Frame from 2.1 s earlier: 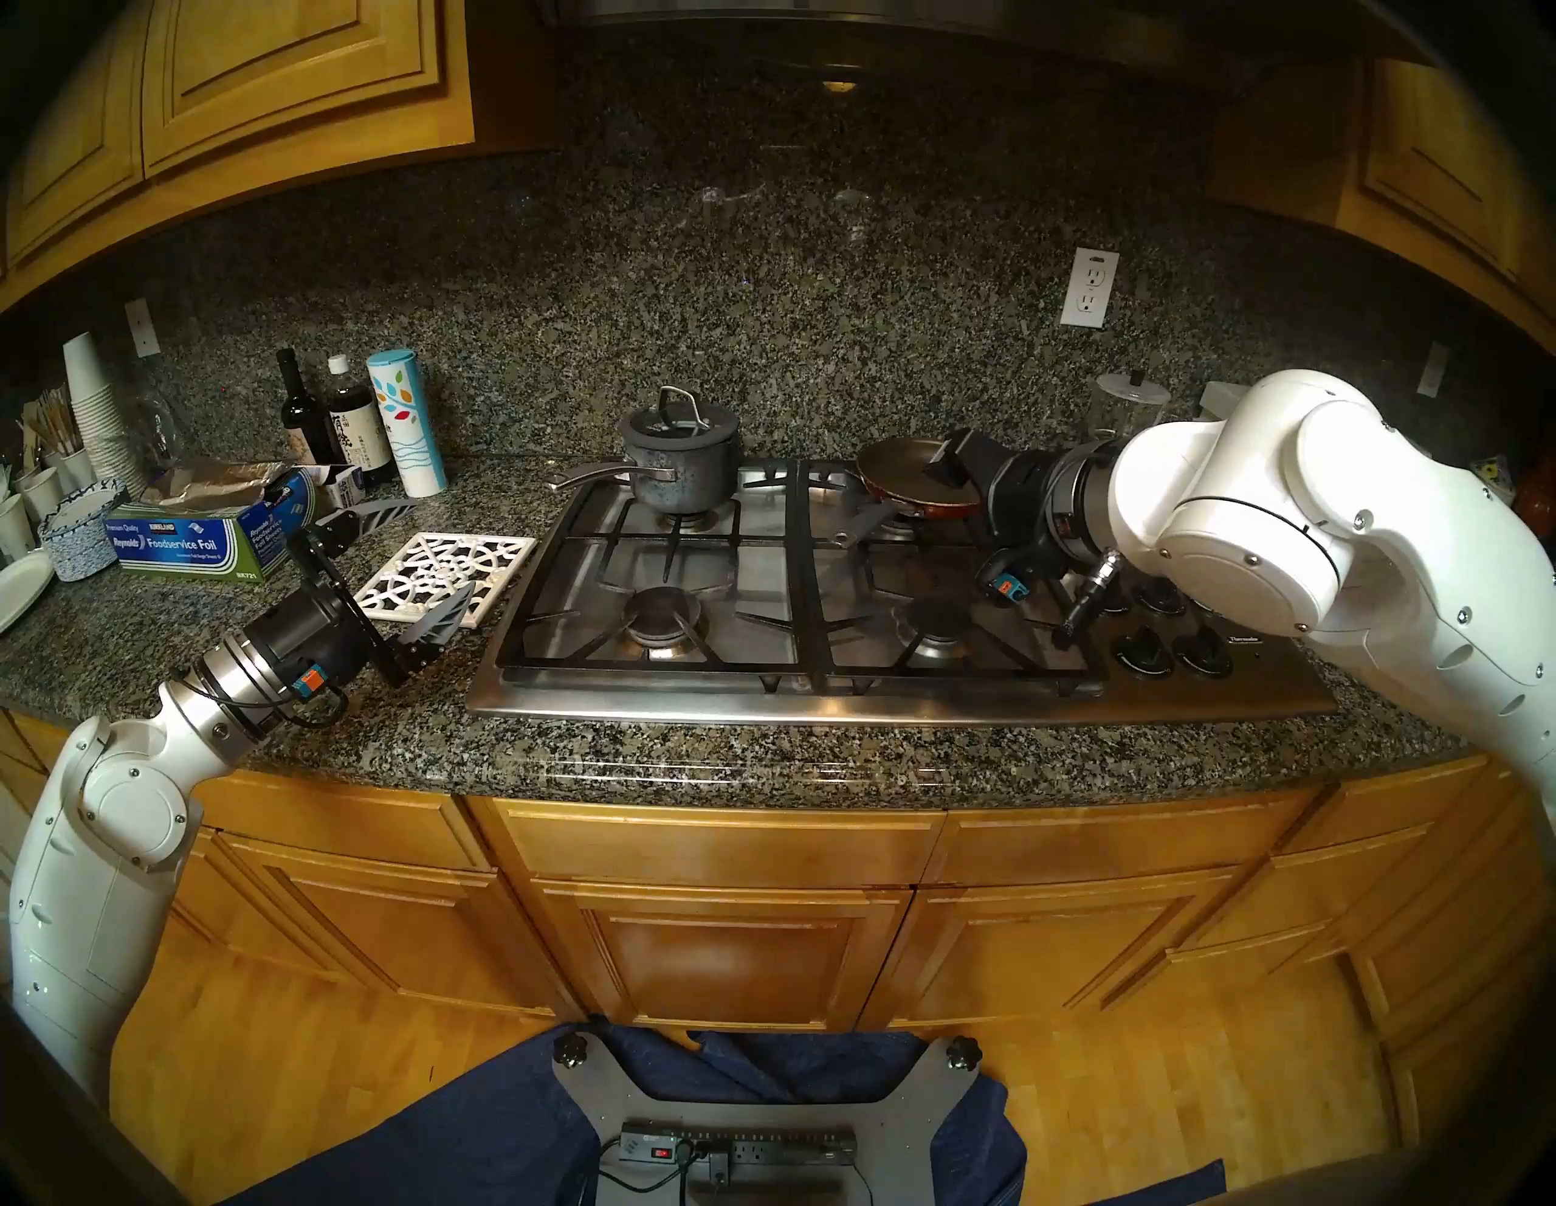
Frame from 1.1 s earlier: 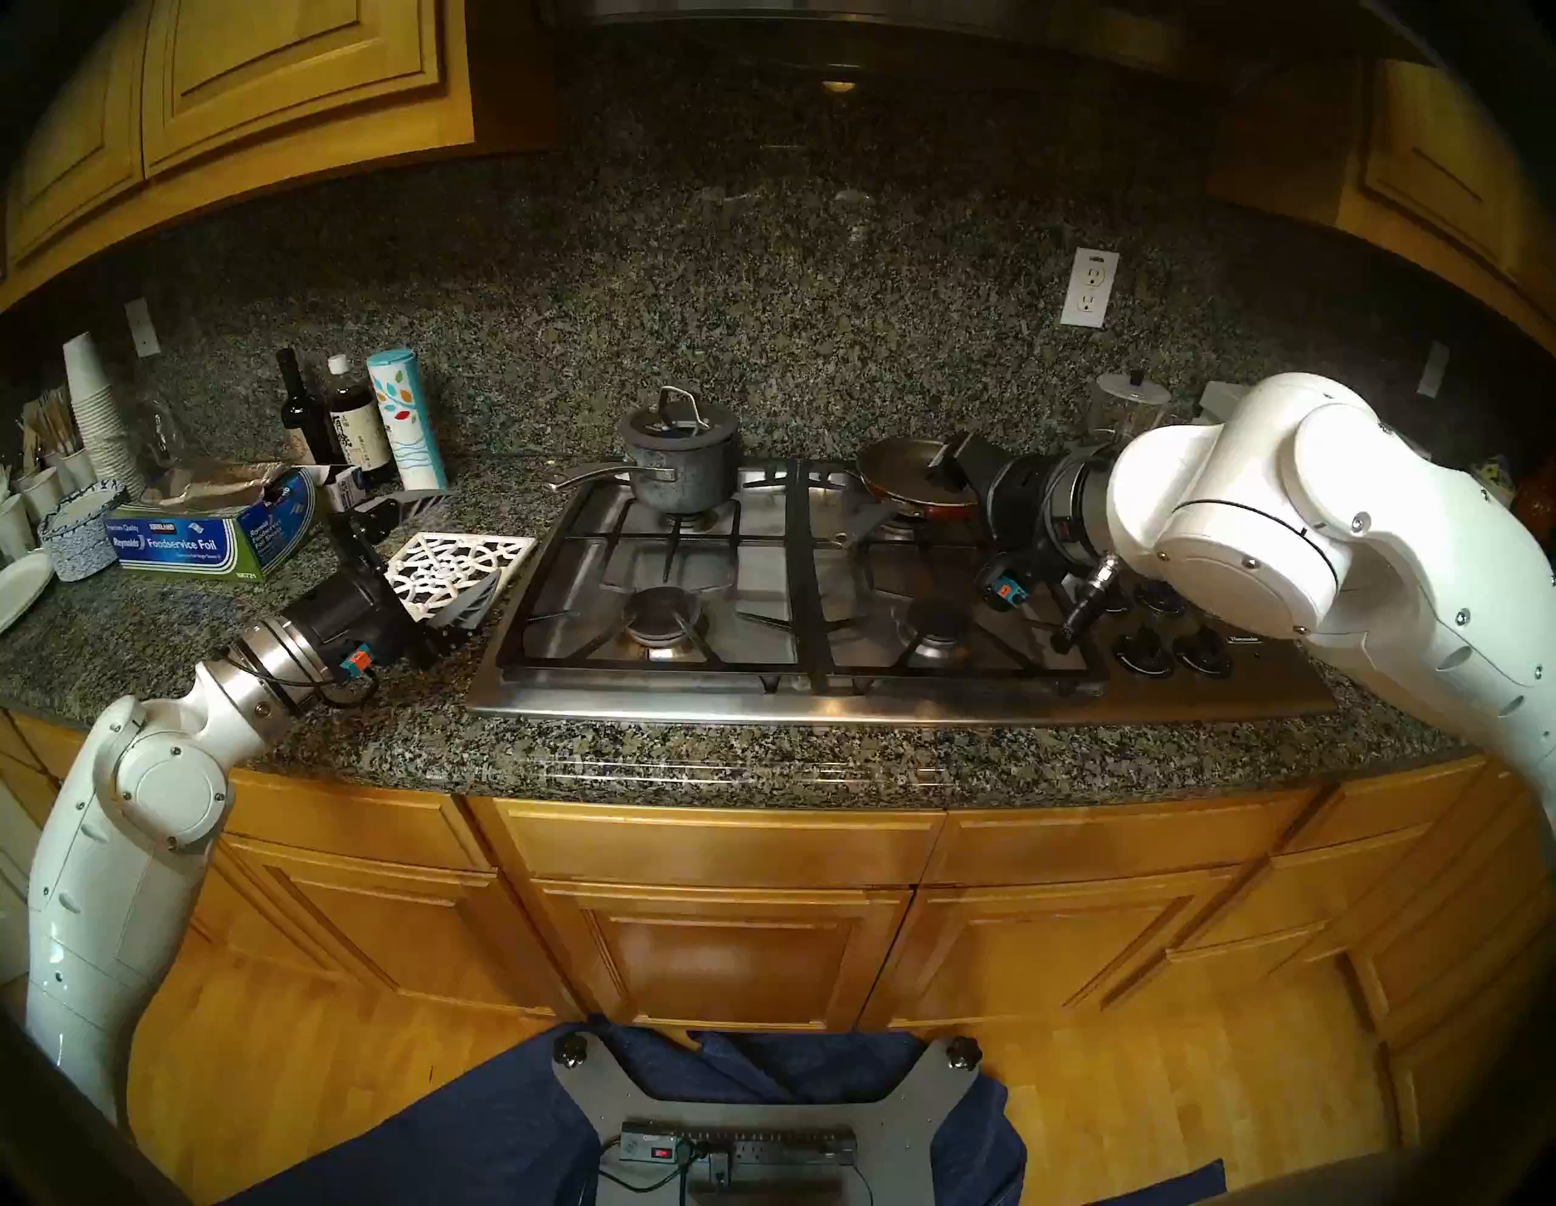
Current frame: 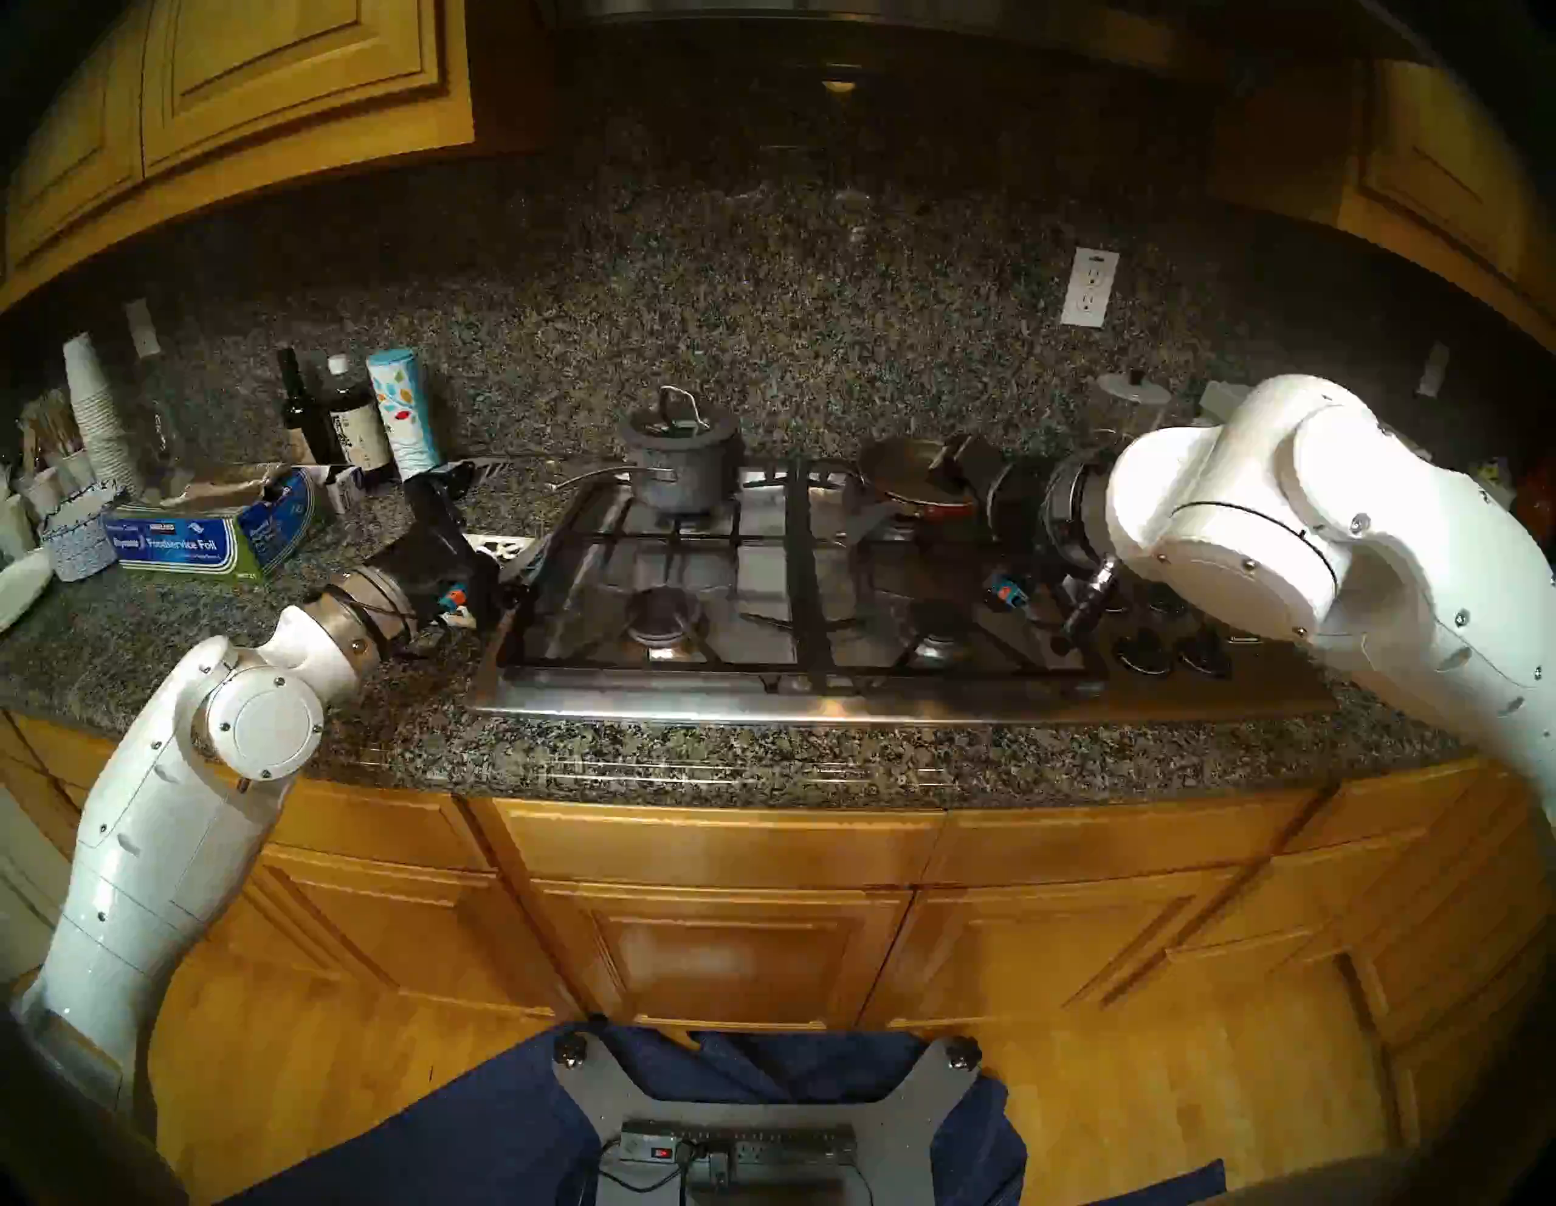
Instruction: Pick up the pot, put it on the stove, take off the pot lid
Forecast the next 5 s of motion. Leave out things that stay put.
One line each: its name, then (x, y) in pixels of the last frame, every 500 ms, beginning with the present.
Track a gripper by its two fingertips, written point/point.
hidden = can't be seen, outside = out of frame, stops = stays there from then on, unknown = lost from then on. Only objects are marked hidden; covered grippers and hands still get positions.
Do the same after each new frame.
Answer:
robot's left gripper: (493, 486)/(526, 558) (520, 479)/(549, 549) (537, 483)/(561, 549) (563, 474)/(585, 539) (583, 500)/(584, 502) (578, 451)/(597, 514) (576, 445)/(595, 506) (581, 446)/(597, 506) (585, 447)/(600, 507) (593, 476)/(594, 480) (593, 477)/(594, 481)

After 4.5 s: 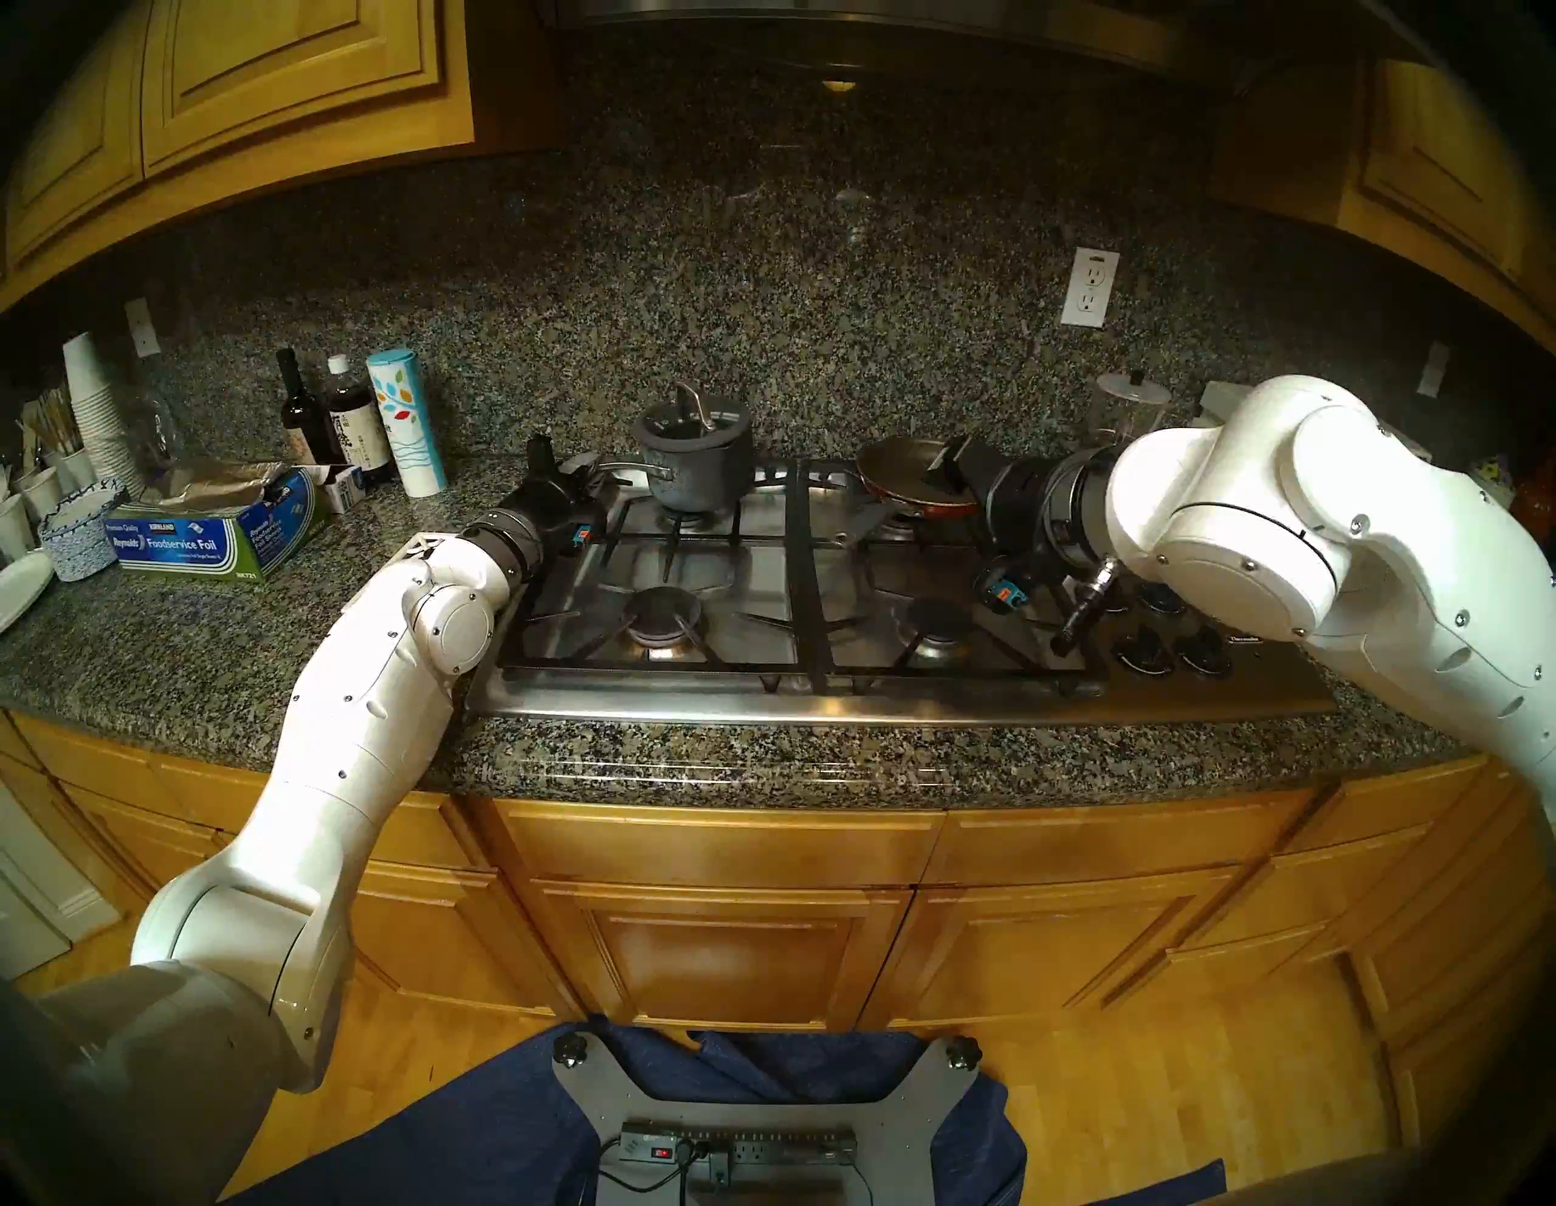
dark gray saucepan: (690, 469) (687, 478) (684, 487) (678, 498) (667, 523) (656, 547) (646, 567) stops
glass pot lid with metal handle: (690, 421) (690, 429) (689, 438) (685, 449) (673, 469) (660, 490) (649, 506) stops
robot's left gripper: (593, 476)/(594, 480) (593, 477)/(594, 481) (580, 483)/(581, 487) (552, 471)/(553, 476) (528, 491)/(529, 495) (509, 532)/(511, 537) (488, 549)/(490, 554) (486, 549)/(488, 555) (473, 500)/(503, 580) (459, 507)/(488, 588) (437, 521)/(467, 603)

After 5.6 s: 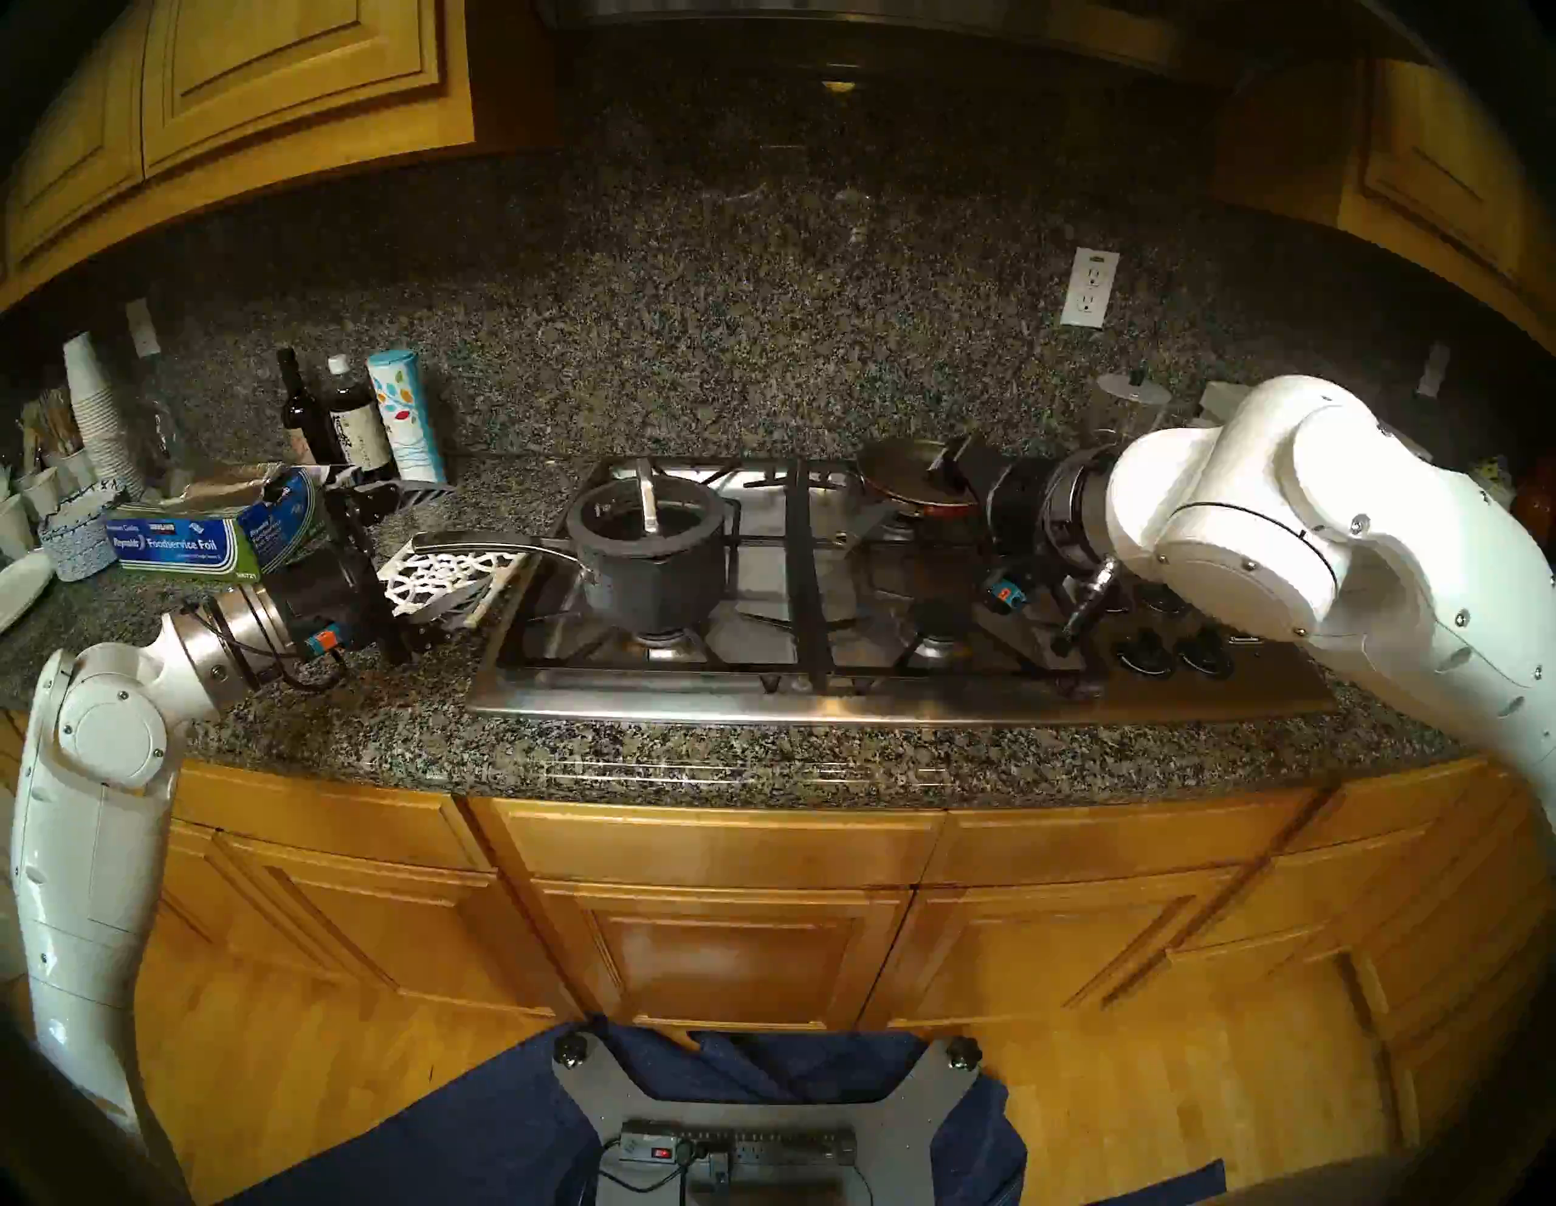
robot's right gripper: (957, 478)/(1020, 537) (956, 478)/(1020, 537) (927, 428)/(985, 493) (887, 402)/(941, 469) (830, 382)/(882, 451) (770, 385)/(823, 455) (729, 383)/(782, 454) (689, 388)/(744, 459) (668, 402)/(724, 470) (637, 401)/(694, 470) (614, 405)/(671, 473)

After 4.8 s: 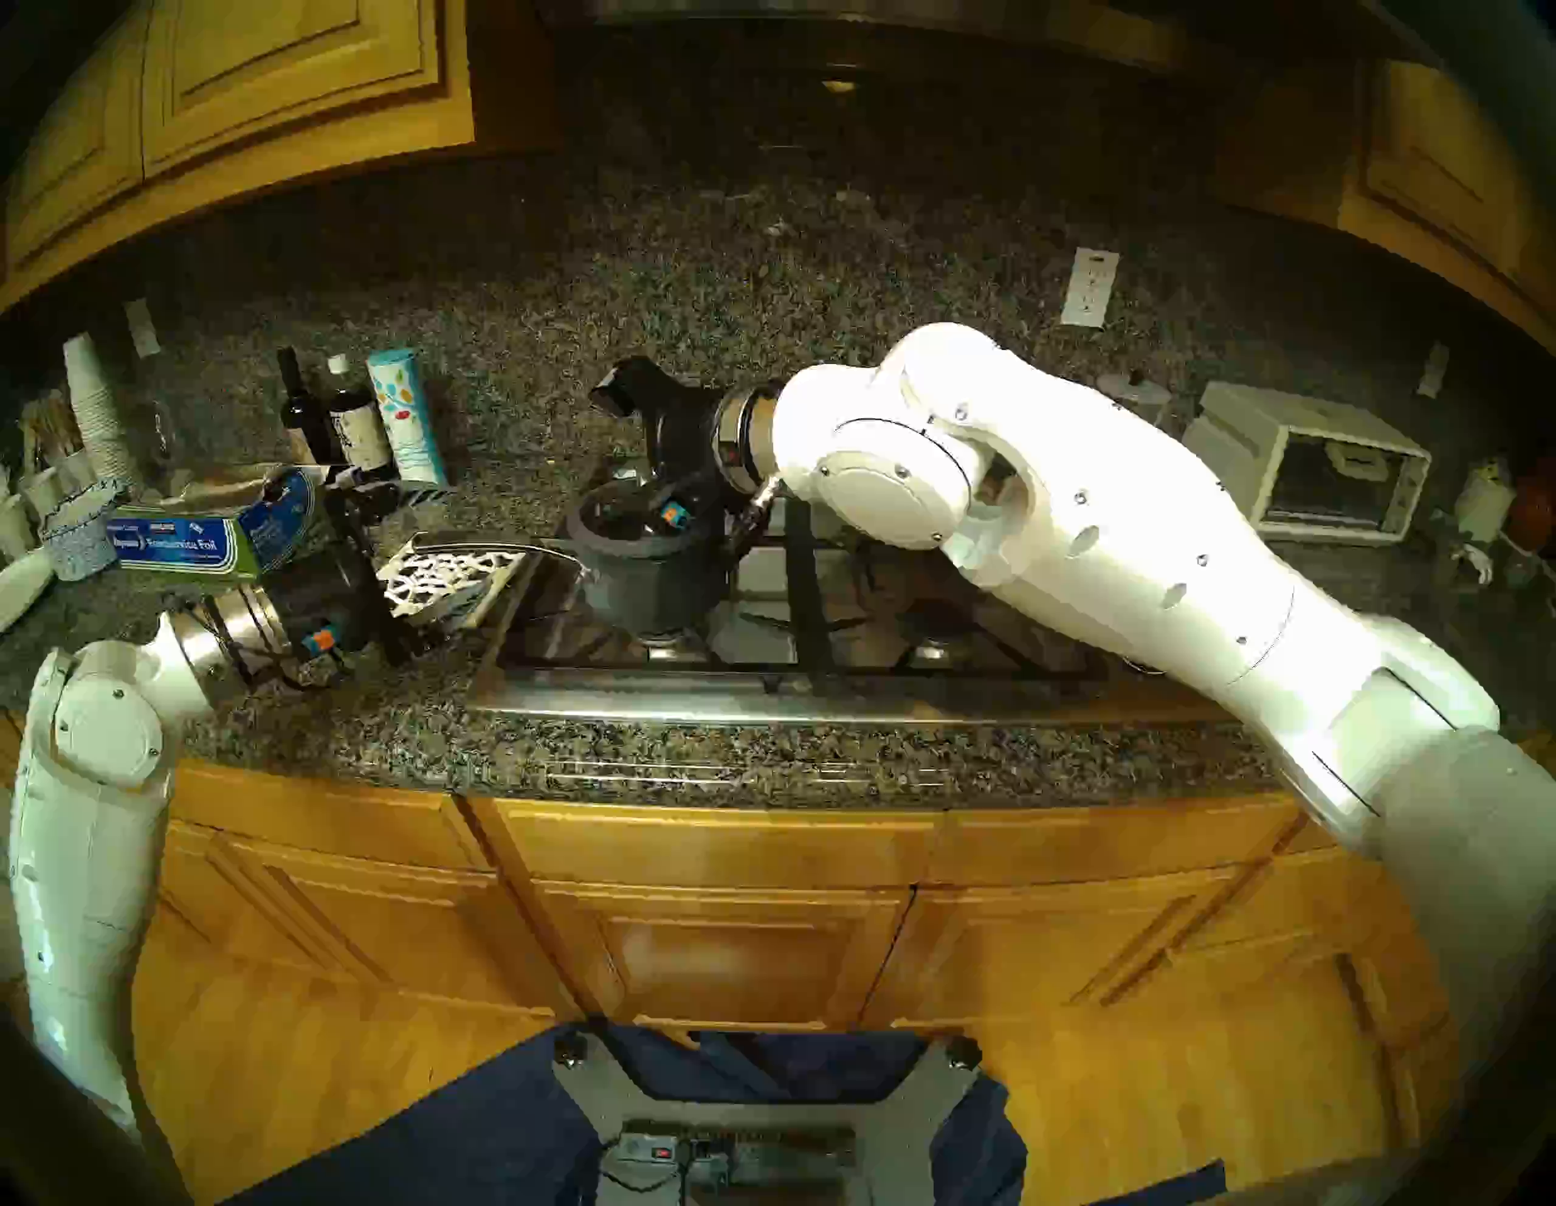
glass pot lid with metal handle: (647, 511) (647, 511) (644, 509) (642, 510) (630, 511) (639, 501) (656, 480) (673, 457) (715, 462) (756, 467) (797, 472)
robot's right gripper: (618, 402)/(676, 471) (614, 409)/(670, 477) (625, 421)/(679, 486) (615, 412)/(669, 477) (630, 455)/(634, 459) (659, 452)/(660, 453) (681, 432)/(683, 434) (698, 393)/(700, 395) (723, 370)/(724, 372) (773, 377)/(775, 379) (830, 403)/(831, 405)

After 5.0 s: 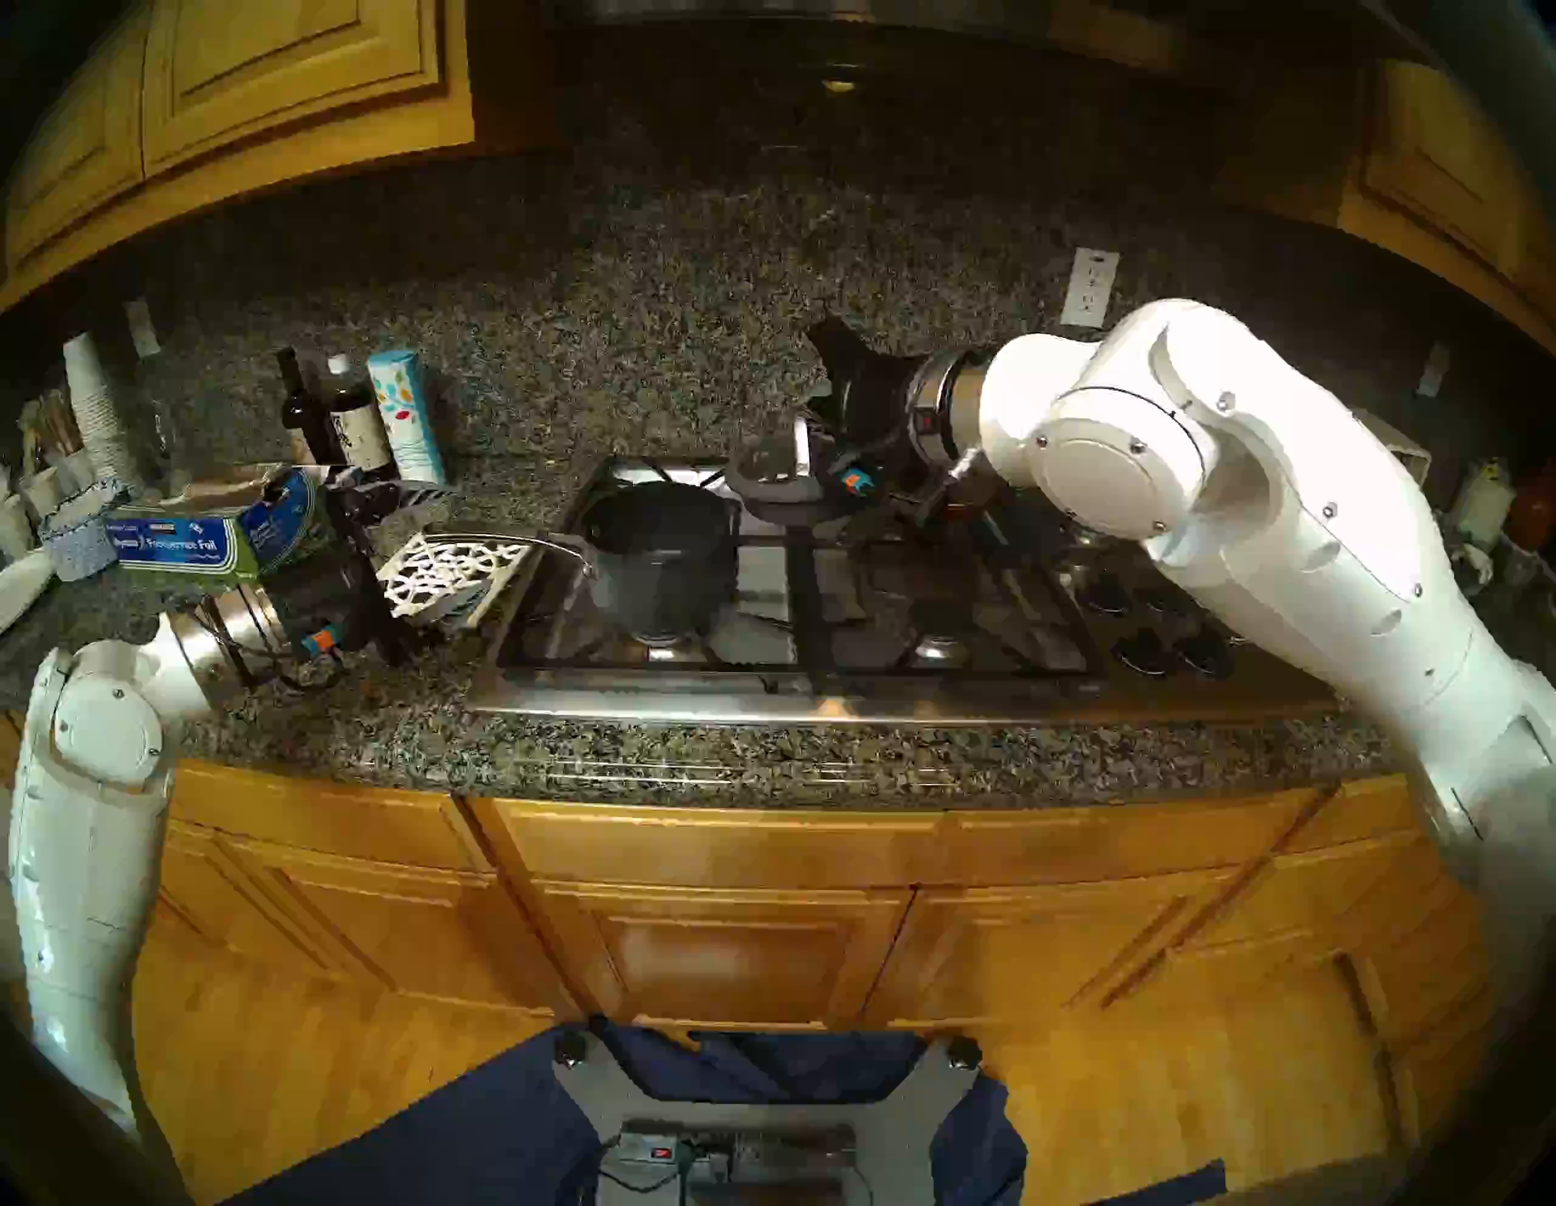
glass pot lid with metal handle: (797, 472) (856, 486) (917, 513) (936, 530) (932, 544) (928, 558) (930, 570) (935, 580) stops
robot's right gripper: (830, 403)/(831, 405) (898, 423)/(899, 425) (958, 454)/(959, 456) (981, 482)/(982, 484) (989, 507)/(990, 509) (971, 519)/(972, 521) (968, 547)/(969, 549) (977, 559)/(978, 560) (974, 526)/(991, 575) (981, 523)/(1004, 588) (1000, 487)/(1025, 558)

